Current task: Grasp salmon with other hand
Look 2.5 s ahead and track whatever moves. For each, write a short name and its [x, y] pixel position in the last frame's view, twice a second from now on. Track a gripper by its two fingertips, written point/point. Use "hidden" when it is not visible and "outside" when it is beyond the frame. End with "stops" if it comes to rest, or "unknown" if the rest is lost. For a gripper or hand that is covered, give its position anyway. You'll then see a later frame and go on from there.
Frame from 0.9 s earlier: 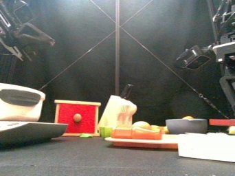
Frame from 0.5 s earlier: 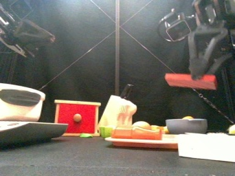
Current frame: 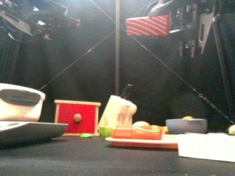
red striped salmon piece: [148, 26] [146, 16] [146, 15] [146, 16] [147, 30] [148, 34]
left gripper: [66, 12]/[79, 23] [98, 7]/[114, 17] [115, 12]/[126, 20] [129, 19]/[131, 25] [133, 29]/[133, 33] [134, 32]/[133, 35]
right gripper: [150, 15]/[152, 35] [148, 5]/[147, 28] [148, 4]/[147, 27] [150, 5]/[148, 28] [149, 21]/[149, 50] [150, 27]/[151, 56]

